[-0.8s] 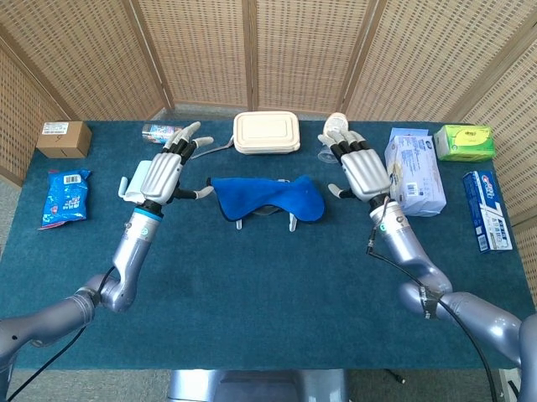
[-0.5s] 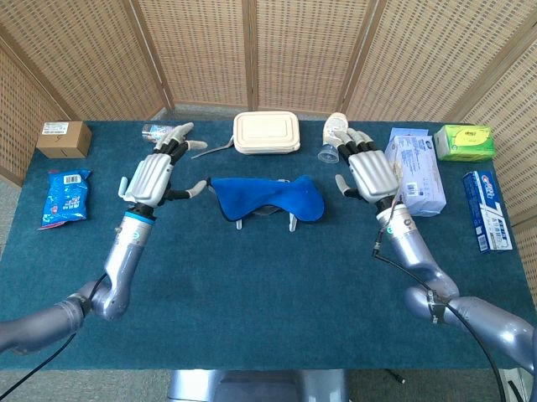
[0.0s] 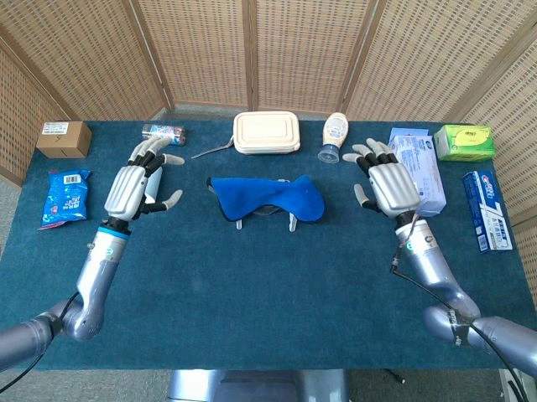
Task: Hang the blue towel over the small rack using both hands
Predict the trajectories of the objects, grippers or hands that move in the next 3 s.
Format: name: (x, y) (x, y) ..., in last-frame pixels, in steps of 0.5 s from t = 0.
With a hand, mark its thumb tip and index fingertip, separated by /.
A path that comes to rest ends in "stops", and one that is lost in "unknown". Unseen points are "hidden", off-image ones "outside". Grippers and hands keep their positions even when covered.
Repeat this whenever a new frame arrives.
left hand: (180, 192)/(183, 162) (159, 207)/(161, 178) (142, 229)/(142, 207) (130, 250)/(131, 230) (117, 264)/(118, 245) (97, 285)/(97, 265) (84, 305)/(84, 285)
right hand: (357, 186)/(344, 157) (374, 203)/(363, 174) (399, 223)/(390, 196) (414, 242)/(406, 213) (425, 253)/(418, 225) (430, 267)/(423, 239) (432, 282)/(425, 255)

